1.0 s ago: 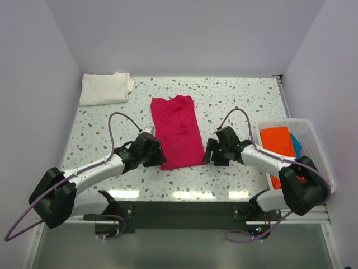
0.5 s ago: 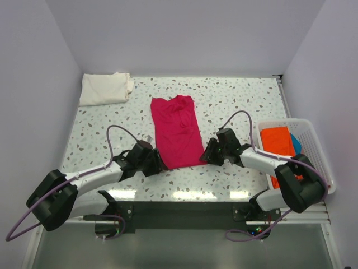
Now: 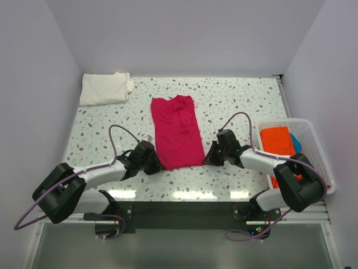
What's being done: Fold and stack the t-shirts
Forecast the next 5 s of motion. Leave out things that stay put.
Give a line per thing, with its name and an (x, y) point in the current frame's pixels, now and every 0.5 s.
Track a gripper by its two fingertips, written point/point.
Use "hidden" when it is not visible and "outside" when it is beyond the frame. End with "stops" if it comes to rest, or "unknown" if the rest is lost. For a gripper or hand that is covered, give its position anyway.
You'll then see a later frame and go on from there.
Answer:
red t-shirt: (177, 133) (177, 145) (181, 146) (178, 139) (177, 129) (176, 127) (176, 127) (176, 127) (164, 115) (146, 98) (130, 85)
robot's left gripper: (164, 169)/(164, 169) (164, 182)/(164, 182) (161, 170)/(161, 170) (157, 145)/(157, 145) (158, 113)/(158, 113) (146, 106)/(157, 101) (147, 124)/(159, 119) (154, 126)/(166, 123) (159, 116)/(159, 116) (132, 90)/(132, 90) (125, 74)/(125, 74)
robot's right gripper: (203, 162)/(203, 162) (200, 173)/(200, 173) (209, 169)/(209, 169) (203, 146)/(203, 146) (198, 110)/(198, 110) (197, 102)/(209, 106) (193, 120)/(202, 121) (199, 126)/(206, 127) (198, 124)/(206, 125) (193, 118)/(201, 119) (191, 121)/(199, 121)

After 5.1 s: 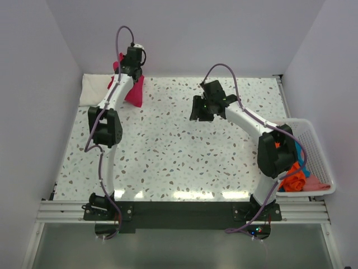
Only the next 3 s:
red t-shirt: (127, 83) (125, 78) (116, 73) (106, 80) (102, 86) stops
robot's left gripper: (123, 73)/(123, 73) (122, 67)/(122, 67) (108, 59)/(108, 59) (71, 73)/(87, 69) (77, 71)/(95, 63) (139, 103)/(157, 98) (149, 123)/(167, 122)
robot's right gripper: (191, 119)/(198, 120) (189, 116)/(196, 116) (188, 113)/(196, 113) (185, 112)/(193, 112) (188, 117)/(197, 118) (196, 120)/(206, 120) (211, 125)/(221, 126)

